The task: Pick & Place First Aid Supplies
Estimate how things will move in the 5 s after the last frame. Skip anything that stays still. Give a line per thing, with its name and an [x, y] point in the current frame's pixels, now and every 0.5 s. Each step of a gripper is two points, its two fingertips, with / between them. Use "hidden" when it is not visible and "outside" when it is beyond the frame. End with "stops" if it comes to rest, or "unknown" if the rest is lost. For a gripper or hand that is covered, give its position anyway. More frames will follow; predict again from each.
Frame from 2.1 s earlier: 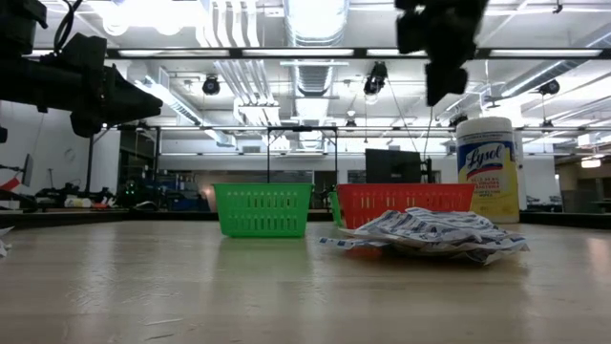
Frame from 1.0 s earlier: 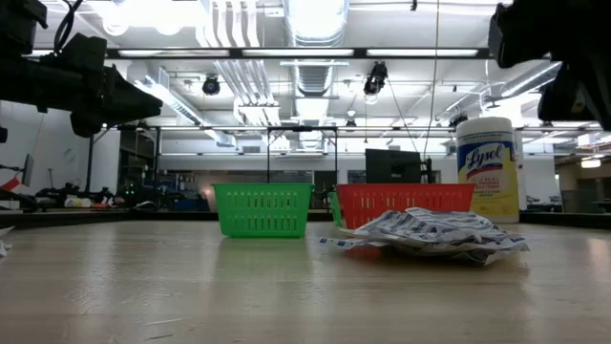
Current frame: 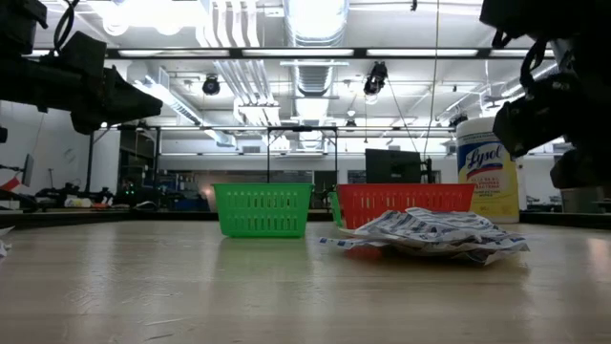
small gray sachet: hidden hidden hidden hidden hidden [405, 77] [381, 118] [361, 150] hidden hidden hidden
robot's right gripper: outside outside outside outside [508, 54]/[506, 59] [402, 84]/[402, 85] [389, 122]/[390, 122] [364, 160]/[365, 160] [376, 199]/[376, 199] [372, 207]/[373, 207] [370, 196]/[371, 195]

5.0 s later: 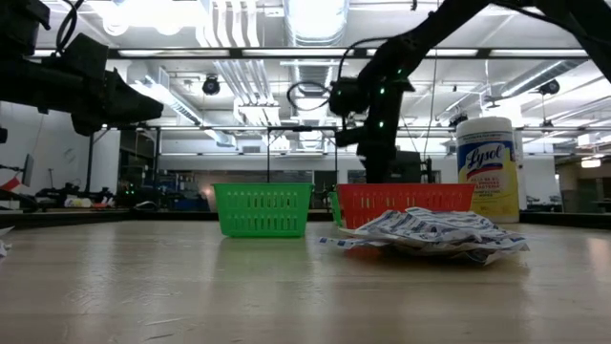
robot's left gripper: [159, 119]/[162, 114] [159, 119]/[162, 114] [159, 119]/[162, 114] [159, 118]/[162, 114] [160, 117]/[162, 112] [162, 110]/[164, 104] [164, 106]/[163, 100] [164, 103]/[164, 96] [171, 81]/[168, 74] [139, 86]/[131, 78] [101, 119]/[88, 109]
robot's right gripper: [370, 196]/[371, 195] [371, 118]/[372, 123] [387, 59]/[387, 65] [417, 62]/[416, 69] [433, 59]/[432, 67] [446, 46]/[443, 55] [455, 57]/[452, 65] [457, 53]/[453, 63] [470, 24]/[465, 32] [478, 19]/[472, 29] [483, 18]/[478, 26]

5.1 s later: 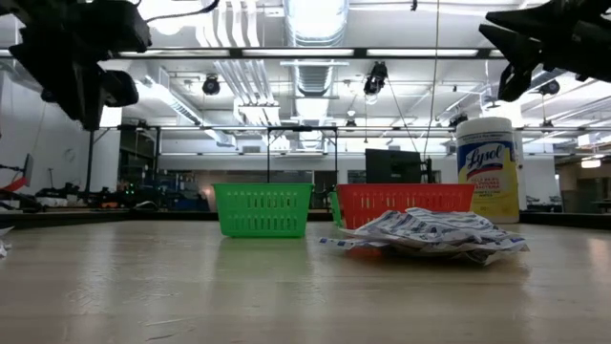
white wrapped bandage: [2, 232] [2, 232] [2, 232] [2, 232] [2, 232] [2, 232] [2, 239] [3, 237] [108, 169] [199, 120] [232, 149]
robot's left gripper: [96, 123]/[83, 114] [12, 150]/outside [23, 188]/outside [5, 215]/outside [4, 228]/outside [14, 230]/outside [5, 236]/outside [2, 230]/[2, 230] [62, 183]/[62, 183] [227, 80]/[227, 80] [261, 111]/[261, 111]

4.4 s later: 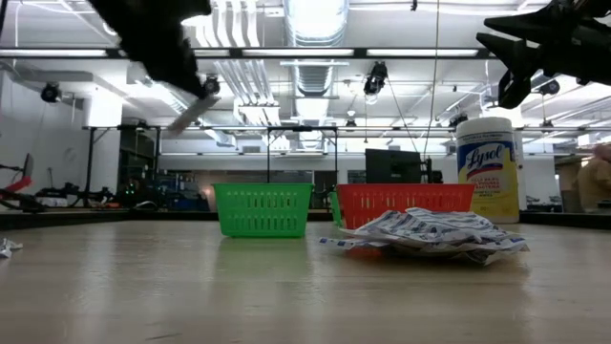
white wrapped bandage: [192, 115] [225, 143] [258, 172] [275, 197] [270, 214] [268, 224] stops
robot's left gripper: [205, 93]/[205, 93] [259, 100]/[259, 100] [262, 158]/[262, 158] [279, 176]/[279, 176] [273, 182]/[273, 182] [269, 175]/[277, 171] [224, 105]/[227, 95] [73, 95]/[81, 86] outside outside outside

